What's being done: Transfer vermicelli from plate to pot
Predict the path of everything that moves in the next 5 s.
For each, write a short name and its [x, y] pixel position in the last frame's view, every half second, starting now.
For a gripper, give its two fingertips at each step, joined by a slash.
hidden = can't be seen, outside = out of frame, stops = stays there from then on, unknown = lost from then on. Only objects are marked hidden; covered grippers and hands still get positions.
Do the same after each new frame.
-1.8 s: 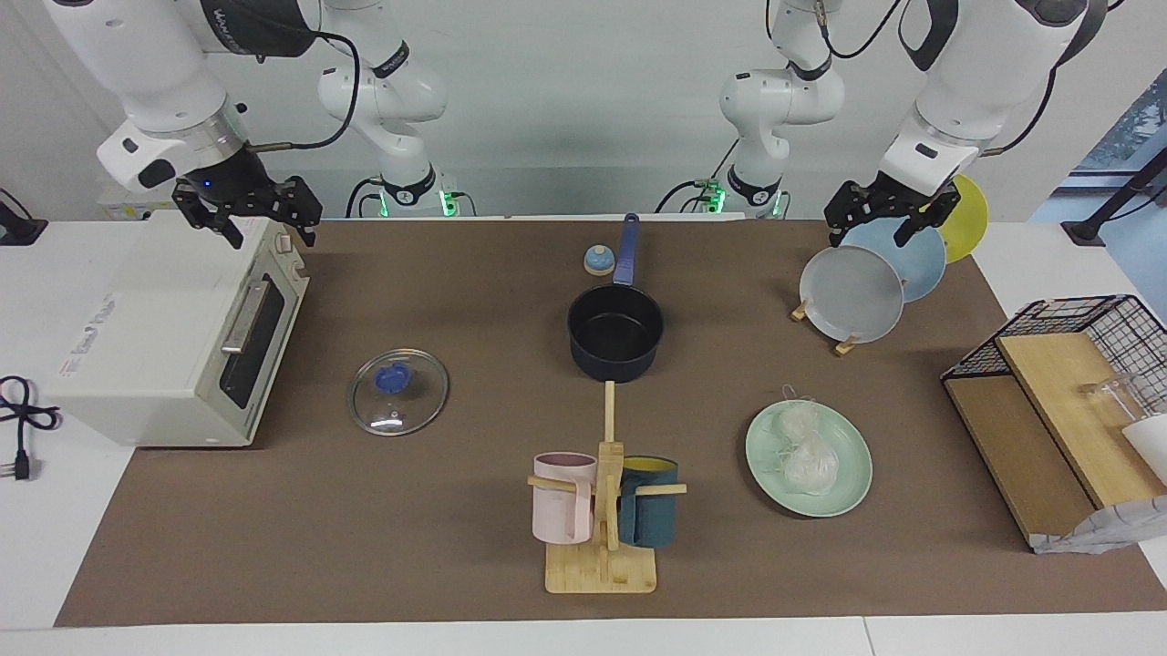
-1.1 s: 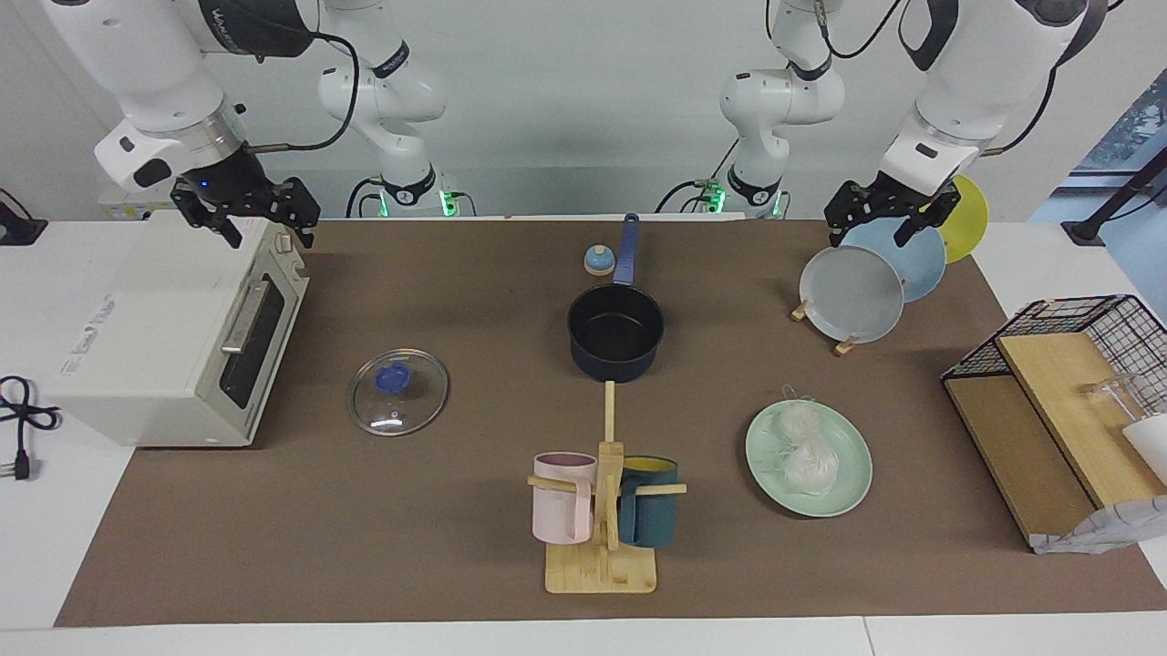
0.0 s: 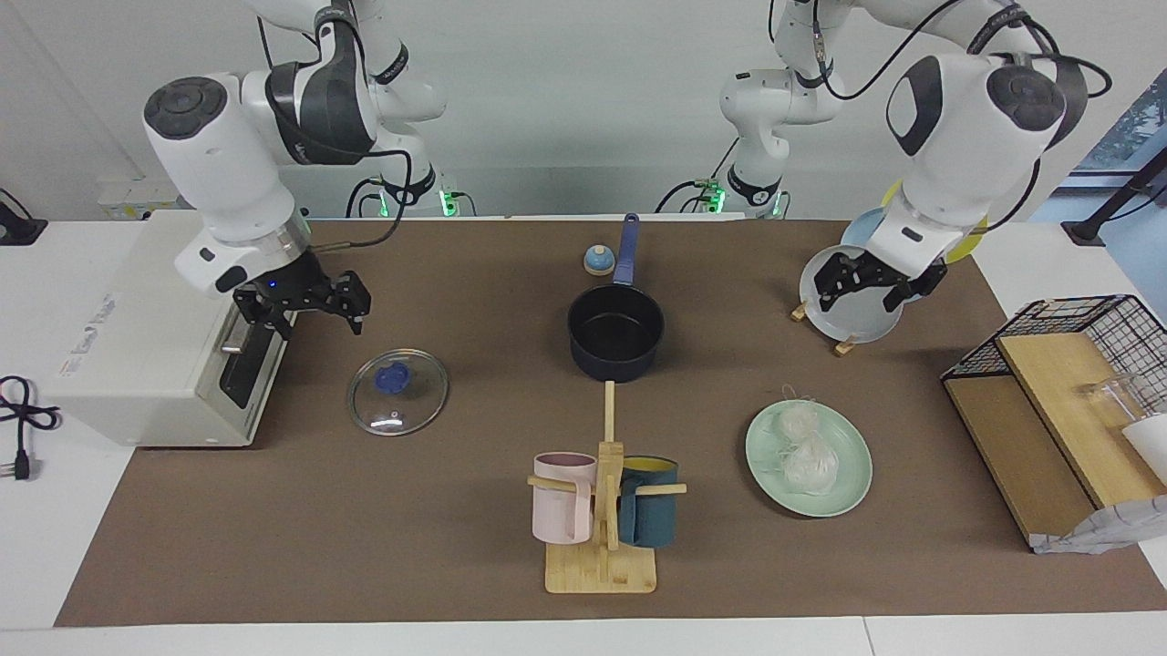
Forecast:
white vermicelli bundle: [804, 448] [804, 448] [805, 451] [814, 438] [784, 361] [662, 307] [622, 314] [617, 333] stops
glass lid with blue knob: [399, 392] [399, 392] [399, 392] [399, 392] [399, 392] [398, 392] [396, 392] [394, 389] [404, 366] [480, 329] [588, 298]
robot's left gripper: [828, 308]/[887, 307] [803, 427]/[858, 429] [788, 449]/[838, 454] [808, 447]/[823, 449] [791, 368]/[805, 367] [650, 281]/[665, 281] [613, 304]/[625, 304] [608, 333]/[620, 333] [617, 337]/[641, 337] [733, 296]/[790, 293] [827, 252]/[887, 249]
robot's right gripper: [291, 335]/[356, 330] [338, 383]/[395, 376] [363, 382]/[415, 374] [366, 383]/[418, 375] [369, 382]/[420, 375] [365, 384]/[412, 377] [371, 385]/[409, 379] [370, 382]/[406, 377] [382, 358]/[421, 350] [440, 317]/[481, 312] [575, 279]/[613, 279]

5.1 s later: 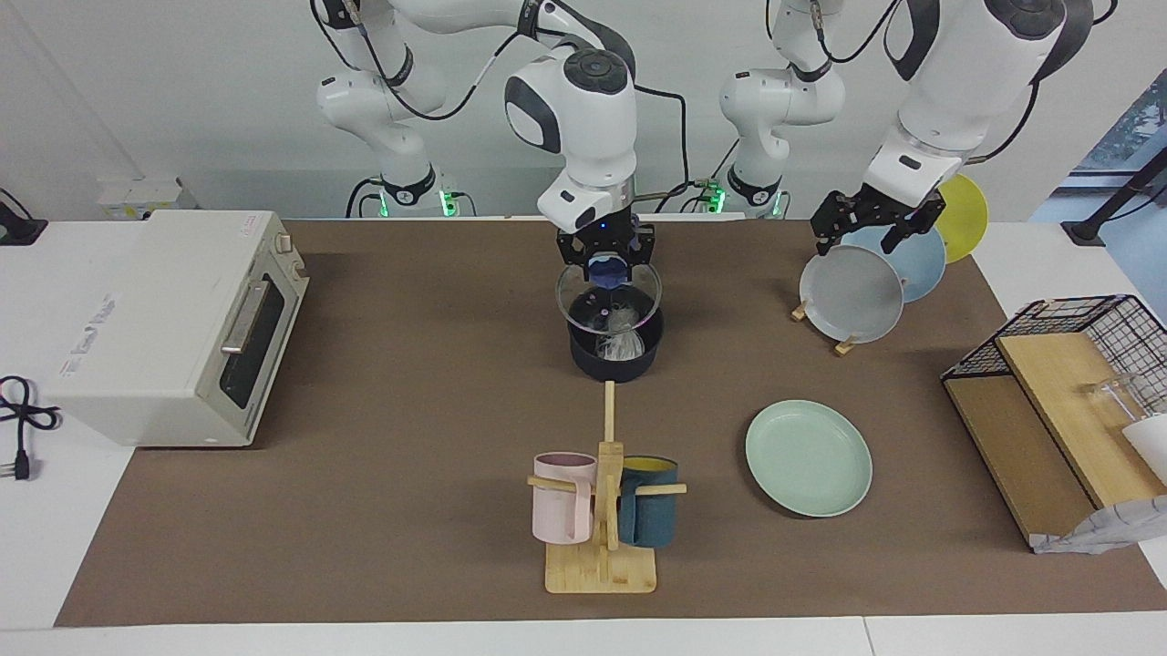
glass lid with blue knob: [609, 293] [613, 307] [616, 321] stops
robot's right gripper: [588, 278]/[625, 278] [600, 299]/[636, 299] [600, 307]/[635, 307] [599, 310]/[634, 309] [600, 310]/[635, 309] [593, 310]/[637, 308] [554, 311]/[609, 311] [435, 285]/[498, 286] [321, 241]/[388, 239] [290, 244]/[355, 246] [261, 244]/[326, 247]

